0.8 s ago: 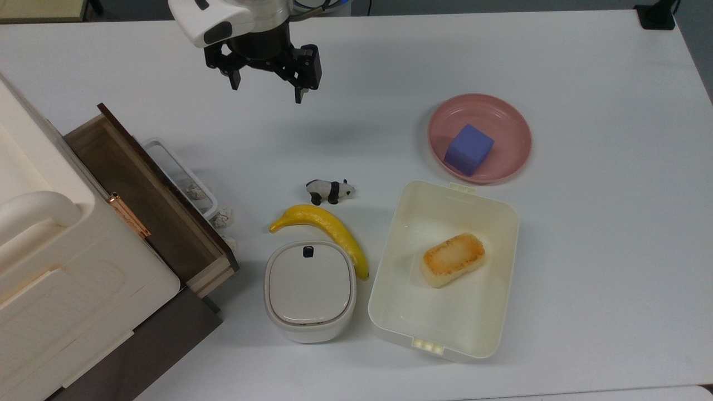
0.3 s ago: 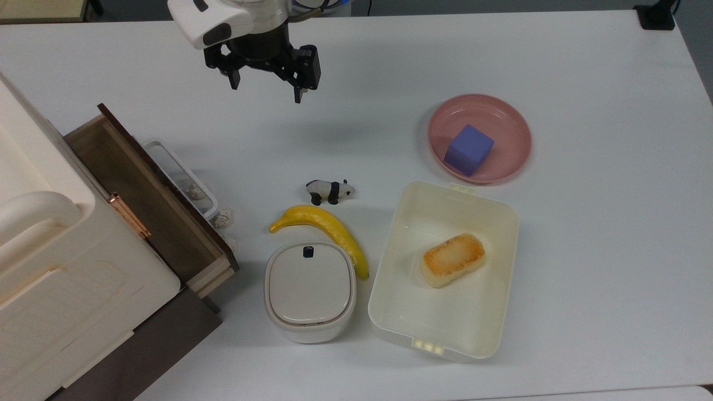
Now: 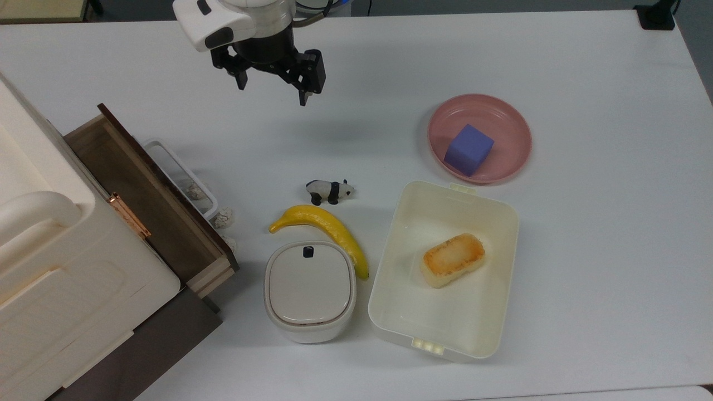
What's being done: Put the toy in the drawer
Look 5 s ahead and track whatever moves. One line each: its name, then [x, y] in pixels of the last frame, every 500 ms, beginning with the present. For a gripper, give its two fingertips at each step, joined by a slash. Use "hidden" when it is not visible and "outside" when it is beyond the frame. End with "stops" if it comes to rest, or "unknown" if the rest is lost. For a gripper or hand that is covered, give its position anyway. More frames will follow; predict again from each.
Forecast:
panda toy: [330, 192] [330, 192] [330, 192] [330, 192] [326, 196] [318, 192] [271, 173] [189, 155] [137, 157] [130, 187] [140, 206]
yellow banana: [326, 228] [326, 228] [326, 228] [326, 229] [327, 242] [329, 254] [331, 261] stops
gripper: [245, 86]/[301, 100] [267, 102]/[309, 132] [303, 147]/[328, 184] [317, 162]/[339, 199] [330, 179]/[344, 202] [331, 184]/[342, 198] [291, 154]/[307, 166] [192, 136]/[209, 146] [134, 142]/[149, 152] [117, 137]/[151, 164] [150, 124]/[193, 151]

